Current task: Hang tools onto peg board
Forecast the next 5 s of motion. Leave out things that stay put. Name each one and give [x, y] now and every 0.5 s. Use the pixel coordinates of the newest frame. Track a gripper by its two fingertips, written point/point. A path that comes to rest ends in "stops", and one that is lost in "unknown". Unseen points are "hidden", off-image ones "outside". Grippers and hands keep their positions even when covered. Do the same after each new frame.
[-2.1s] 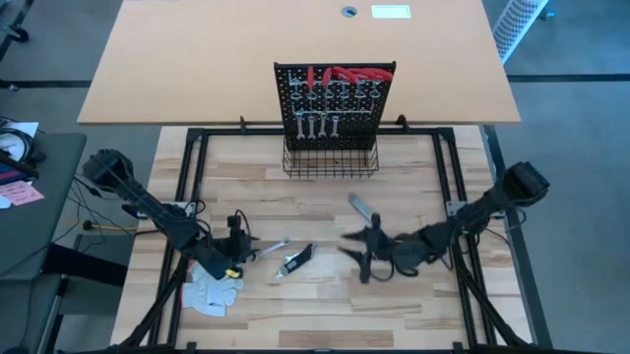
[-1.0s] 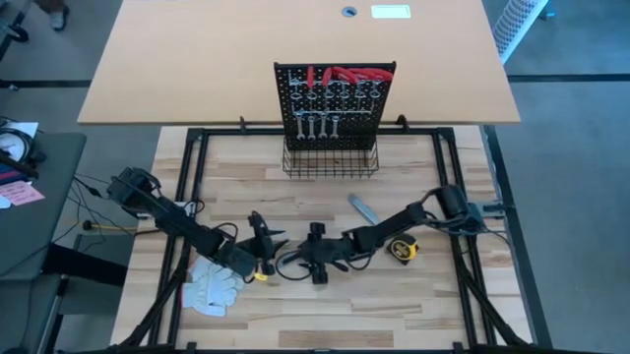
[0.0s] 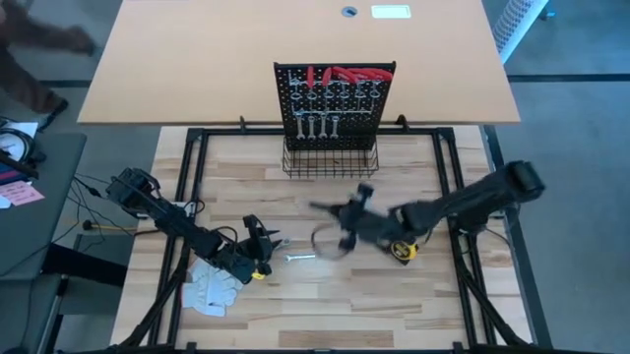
black utility knife: [329, 208] [335, 164] [338, 158] [340, 161] stops
robot's left gripper: [280, 231]/[282, 239] [280, 231]/[282, 239] [280, 231]/[282, 239] [280, 231]/[282, 239] [283, 258]/[282, 266] [304, 255]/[301, 268] [308, 249]/[308, 258] [309, 254]/[309, 256] [307, 259]/[307, 259] [301, 251]/[301, 251] [295, 250]/[295, 250]
robot's right gripper: [329, 210]/[332, 203] [340, 162]/[343, 157] [342, 166]/[346, 161] [342, 167]/[348, 158] [333, 225]/[336, 213] [326, 299]/[328, 286] [322, 294]/[324, 283] [322, 294]/[324, 283] [322, 279]/[327, 265] [312, 263]/[318, 248] [315, 261]/[316, 253]

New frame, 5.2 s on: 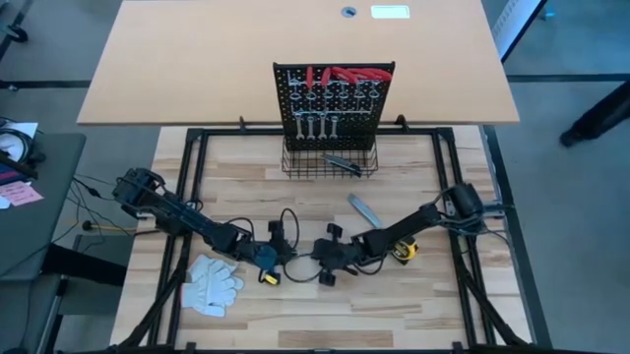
small silver wrench: [299, 255] [308, 260] [309, 260] [310, 260] [310, 259] [316, 263] [321, 268] [324, 271] [323, 268] stops
robot's left gripper: [297, 252]/[297, 253] [298, 250]/[297, 258] [297, 249]/[297, 258] [298, 249]/[297, 258] [298, 249]/[297, 258] [302, 250]/[302, 258] [306, 252]/[305, 261] [307, 246]/[307, 254] [308, 249]/[307, 257] [308, 254]/[307, 261] [308, 254]/[308, 264]
robot's right gripper: [317, 259]/[318, 257] [320, 257]/[320, 256] [327, 265]/[329, 256] [324, 270]/[327, 255] [331, 267]/[332, 261] [331, 267]/[332, 264] [336, 264]/[336, 263] [337, 271]/[336, 259] [340, 272]/[338, 260] [336, 264]/[335, 263] [329, 263]/[329, 260]

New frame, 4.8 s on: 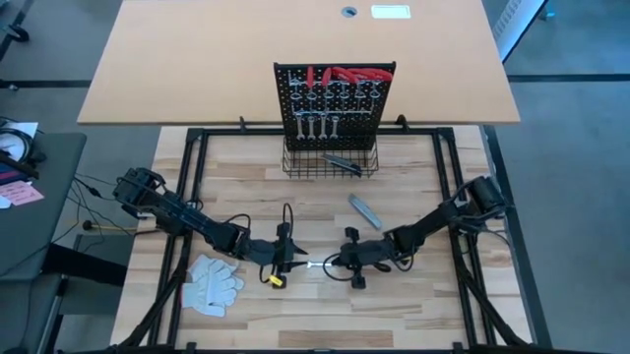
robot's right gripper: [331, 263]/[331, 263] [341, 275]/[341, 268] [346, 278]/[346, 272] [342, 276]/[343, 261] [338, 268]/[339, 256] [336, 264]/[337, 249] [332, 258]/[333, 244] [330, 259]/[329, 245] [327, 259]/[327, 245] [326, 262]/[325, 248] [324, 264]/[323, 252]

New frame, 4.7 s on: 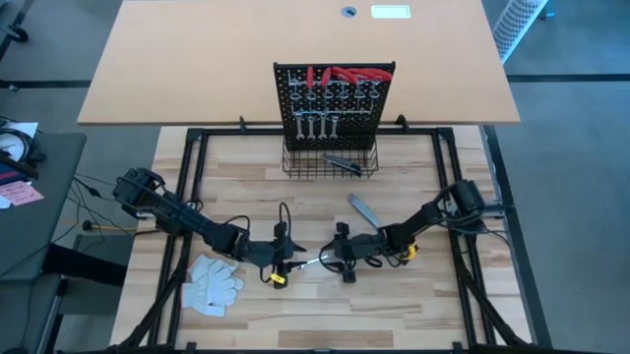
robot's right gripper: [324, 265]/[323, 251] [326, 262]/[325, 254] [330, 256]/[330, 256] [333, 253]/[333, 252] [348, 266]/[349, 253] [341, 263]/[343, 251] [342, 261]/[343, 257] [342, 262]/[342, 260] [342, 261]/[342, 260] [330, 257]/[330, 257] [334, 256]/[334, 256]

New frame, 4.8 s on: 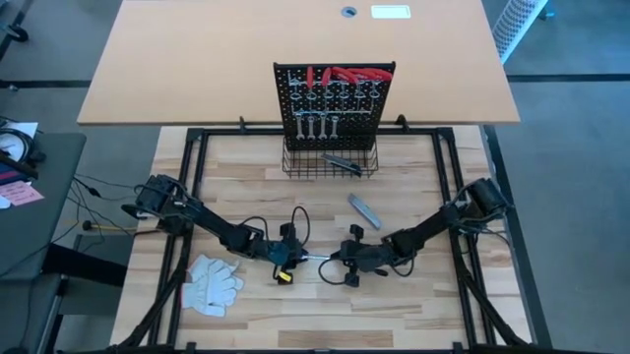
small silver wrench: [318, 258] [317, 256] [316, 255] [316, 256] [316, 256] [316, 251] [317, 246] [312, 244] [307, 243] [305, 242] [323, 208]
robot's left gripper: [306, 254]/[306, 260] [304, 255]/[303, 261] [306, 243]/[306, 256] [306, 253]/[304, 262] [311, 255]/[310, 263] [305, 260]/[305, 260] [314, 251]/[314, 251] [302, 242]/[302, 242] [302, 246]/[302, 246] stops
robot's right gripper: [333, 256]/[333, 256] [334, 256]/[334, 256] [334, 257]/[334, 256] [334, 257]/[334, 257] [334, 259]/[334, 258] [333, 259]/[333, 259] [345, 259]/[346, 252] [322, 263]/[324, 252] [307, 251]/[308, 237] [300, 248]/[301, 242] [329, 209]/[329, 208]

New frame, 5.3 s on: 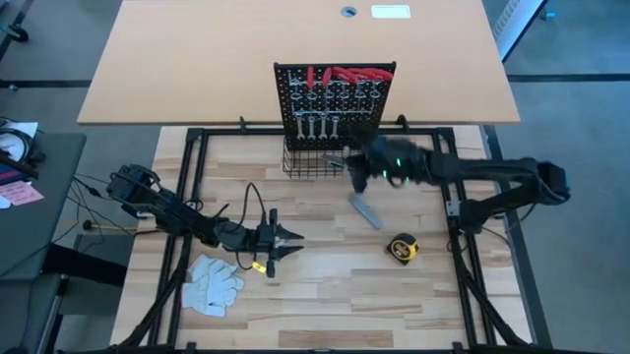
small silver wrench: [345, 157] [346, 137] [346, 134] [345, 134] [346, 132] [347, 130] stops
robot's left gripper: [304, 240]/[304, 248] [304, 240]/[304, 249] [304, 240]/[304, 249] [304, 240]/[304, 249] [304, 240]/[304, 249] [304, 240]/[304, 249] [303, 242]/[303, 250] [282, 247]/[284, 255] [273, 239]/[277, 248] stops
robot's right gripper: [343, 162]/[344, 161] [343, 139]/[343, 139] [343, 133]/[343, 132] [344, 132]/[345, 132] [344, 130]/[344, 130] [345, 126]/[348, 125] [354, 146]/[359, 140] [356, 220]/[358, 211] [370, 296]/[370, 285] [358, 297]/[359, 286] [359, 296]/[359, 285]

